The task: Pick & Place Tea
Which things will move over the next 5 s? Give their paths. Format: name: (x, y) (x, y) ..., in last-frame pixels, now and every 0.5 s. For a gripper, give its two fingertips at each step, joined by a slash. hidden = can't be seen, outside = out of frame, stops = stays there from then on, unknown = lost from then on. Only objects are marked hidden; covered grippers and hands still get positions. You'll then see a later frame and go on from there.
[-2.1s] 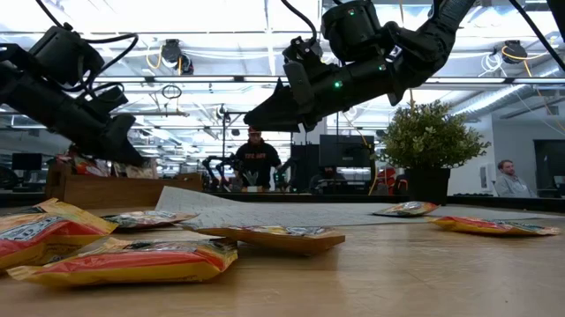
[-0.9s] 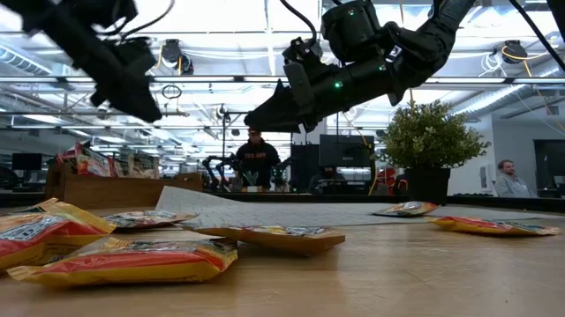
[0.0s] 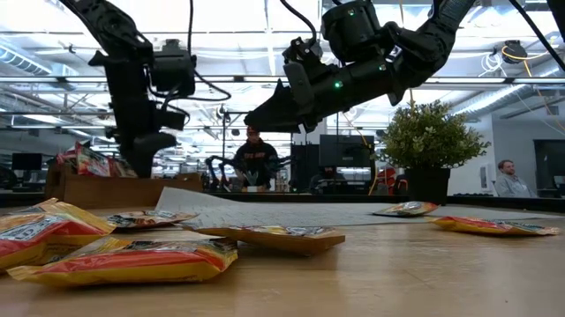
tea packet: (274, 238) (274, 238) (274, 238) (274, 238) (274, 238) (274, 238) (274, 238) (274, 238) (274, 229) (273, 184) (272, 139)
robot's left gripper: (147, 182)/(147, 183) (142, 195)/(142, 195) (130, 198)/(130, 198) (136, 186)/(137, 187) (134, 182)/(135, 184) (178, 140)/(180, 140) (216, 63)/(216, 62) (219, 57)/(219, 54) stops
robot's right gripper: (244, 121)/(250, 127) (244, 122)/(250, 127) (244, 121)/(250, 127) (244, 121)/(250, 127) (243, 121)/(250, 127) (242, 121)/(248, 127) (311, 170)/(285, 163) (403, 155)/(347, 131) (360, 274)/(309, 223) (331, 279)/(302, 249) (298, 202)/(297, 201)

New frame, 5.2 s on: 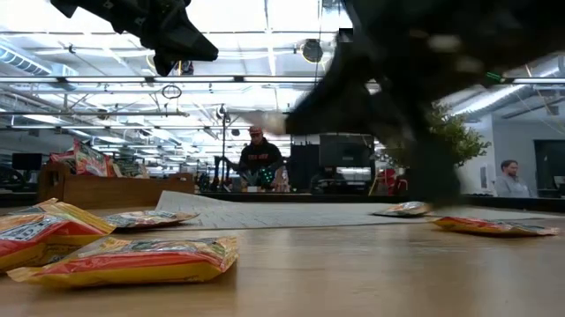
tea packet: (272, 122) (261, 117) (250, 113) (241, 108) (239, 100) (235, 97) (230, 112) (177, 141) (147, 160) (136, 169) (132, 167)
robot's left gripper: (219, 56)/(220, 54) (228, 39)/(228, 36) (222, 73)/(223, 72) (222, 107)/(228, 99) (236, 105)/(242, 90) (242, 93)/(242, 92) (231, 98)/(231, 98) (172, 125)/(172, 125) (147, 142)/(147, 142) (134, 156)/(134, 156) (133, 157)/(135, 157)
robot's right gripper: (284, 131)/(284, 131) (254, 116)/(254, 116) (248, 118)/(248, 118) (248, 115)/(248, 115) (246, 102)/(246, 102) (245, 101)/(245, 101) (223, 128)/(230, 120) (265, 136)/(274, 126) (275, 126)/(283, 119) stops

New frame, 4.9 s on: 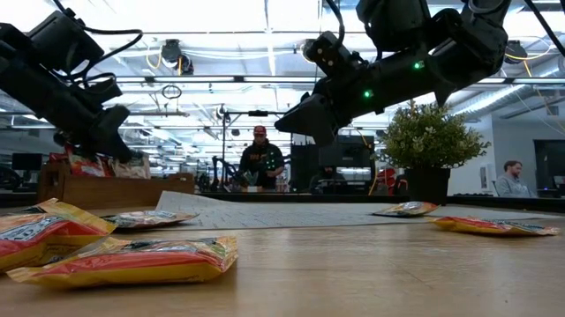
tea packet: (150, 219) (150, 219) (150, 219) (150, 219) (151, 219) (153, 219) (156, 219) (160, 220) (150, 216) (145, 101) (151, 120)
grey mat: (327, 211) (327, 211) (327, 211) (327, 211) (327, 211) (327, 211) (327, 211) (327, 211) (324, 212) (278, 185) (292, 196)
red and yellow snack packet: (493, 226) (493, 226) (493, 226) (493, 226) (493, 226) (493, 226) (493, 226) (493, 226) (493, 226) (507, 226) (512, 223)
robot's left gripper: (133, 157)/(134, 157) (141, 148)/(150, 143) (152, 118)/(147, 93) (149, 124)/(123, 97) (127, 185)/(83, 188) (141, 215)/(101, 233) (144, 217)/(107, 235) (136, 242)/(110, 257) (123, 230)/(122, 230) (157, 51)/(156, 51) (155, 119)/(152, 119)
robot's right gripper: (275, 126)/(283, 119) (274, 126)/(282, 119) (256, 106)/(256, 104) stops

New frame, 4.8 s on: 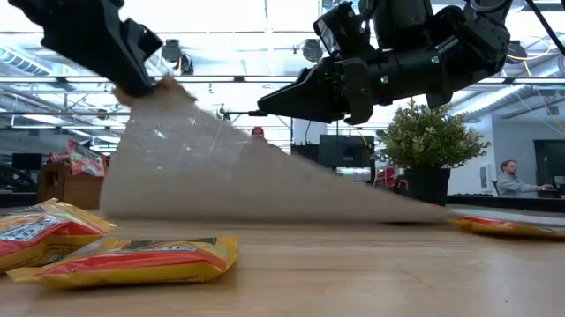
tea packet: (154, 92) (147, 162) (159, 212) (164, 211) (168, 210) (169, 213) (166, 212) (165, 212) (169, 209) (158, 141) (149, 139)
grey mat: (278, 181) (313, 217) stops
red and yellow snack packet: (42, 233) (40, 237) (40, 240) (36, 241) (33, 242) (30, 243) (32, 239) stops
red and yellow snack packet: (512, 227) (512, 216) (512, 216) (513, 215) (514, 215) (515, 215) (515, 227) stops
robot's left gripper: (154, 88)/(153, 88) (150, 151)/(145, 152) (153, 166)/(153, 166) (159, 202)/(144, 208) (158, 223)/(138, 237) (140, 234)/(139, 235) (155, 188)/(151, 189) (178, 218)/(166, 223) (173, 223)/(168, 225) (170, 140)/(170, 141) (145, 136)/(146, 137)

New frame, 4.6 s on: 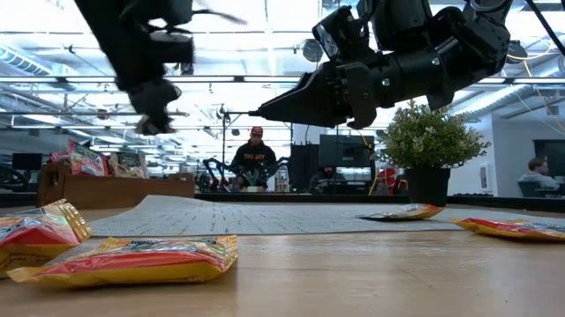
tea packet: (124, 172) (123, 172) (122, 172) (120, 172) (114, 172) (106, 172) (112, 172) (114, 171) stops
tea packet: (129, 167) (127, 167) (126, 167) (126, 167) (120, 169) (111, 171) (117, 171) (120, 170) stops
tea packet: (154, 124) (147, 143) (140, 159) (136, 162) (131, 169) (125, 177) (131, 173) (132, 166) stops
robot's left gripper: (163, 126)/(164, 127) (143, 143)/(144, 143) (144, 158)/(146, 160) (140, 161)/(142, 163) (131, 173)/(134, 177) (131, 175)/(134, 182) (133, 172)/(139, 183) (137, 159)/(146, 172) (131, 167)/(138, 178) (143, 146)/(150, 156) (210, 100)/(213, 99)

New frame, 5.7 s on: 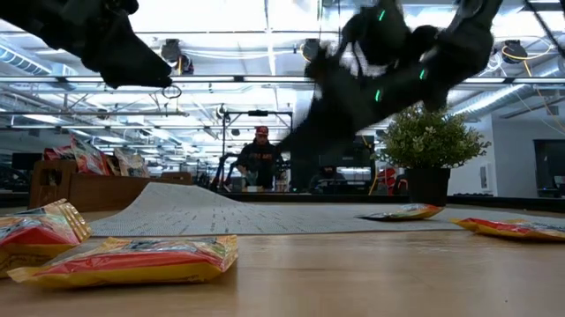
yellow tea packet: (403, 213) (403, 213) (399, 214) (395, 212) (339, 161) (284, 110) (239, 69) (236, 67) (233, 65) (183, 97) (163, 150)
robot's left gripper: (176, 81)/(175, 69) (175, 83)/(175, 71) (177, 86)/(178, 75) (177, 85)/(178, 75) (176, 86)/(179, 73) (181, 82)/(176, 72) (210, 62)/(199, 50) (233, 69)/(224, 56) (229, 51)/(228, 51) (174, 76)/(174, 76) (168, 144)/(168, 144)
robot's right gripper: (272, 140)/(272, 145) (387, 182)/(373, 181) (420, 231)/(400, 219) (410, 227)/(409, 227) (308, 124)/(308, 124) (260, 69)/(260, 69) (260, 58)/(260, 58) (259, 57)/(259, 57) (260, 58)/(260, 58) (262, 63)/(262, 63) (263, 67)/(263, 67)

